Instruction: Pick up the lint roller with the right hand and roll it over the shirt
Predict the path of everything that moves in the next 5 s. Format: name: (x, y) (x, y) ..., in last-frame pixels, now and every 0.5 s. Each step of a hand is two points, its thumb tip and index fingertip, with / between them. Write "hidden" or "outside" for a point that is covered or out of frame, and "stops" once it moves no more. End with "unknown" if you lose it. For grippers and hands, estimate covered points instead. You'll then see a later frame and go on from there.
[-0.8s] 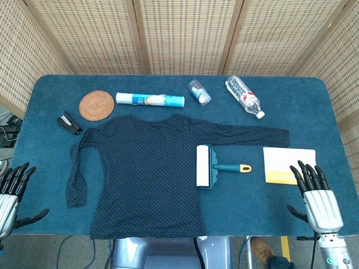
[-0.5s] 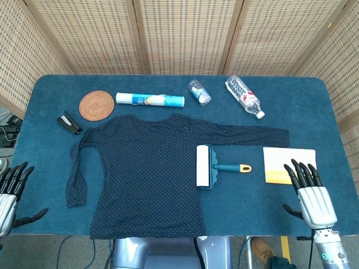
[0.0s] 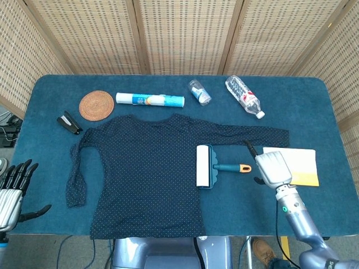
lint roller with teal handle: (215, 167) (215, 167) (215, 167) (215, 167) (215, 167) (212, 163) (206, 145) (196, 142) (187, 150) (174, 170) (166, 185)
right robot hand: (255, 178)/(245, 141) (239, 177)/(233, 148) (227, 176)/(224, 154) (227, 173)/(223, 155) (226, 171)/(222, 158) (223, 166)/(219, 154) (213, 147)/(208, 136) (203, 140)/(199, 130) (198, 147)/(194, 137) (186, 166)/(180, 157) (178, 182)/(171, 171)

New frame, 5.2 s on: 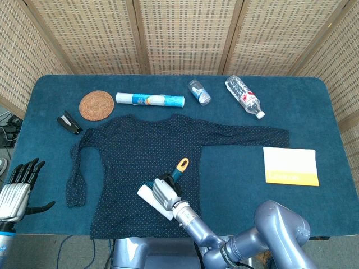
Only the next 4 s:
lint roller with teal handle: (164, 191) (178, 171) (198, 151) (180, 171) (176, 178) (193, 161) (207, 153) (214, 151) (215, 151)
right robot hand: (176, 187)/(169, 176) (190, 168)/(183, 157) (210, 150)/(204, 141) (192, 169)/(185, 159) (189, 177)/(180, 166) (206, 160)/(198, 149) (220, 152)/(214, 141) (234, 150)/(211, 131) (243, 150)/(232, 125)

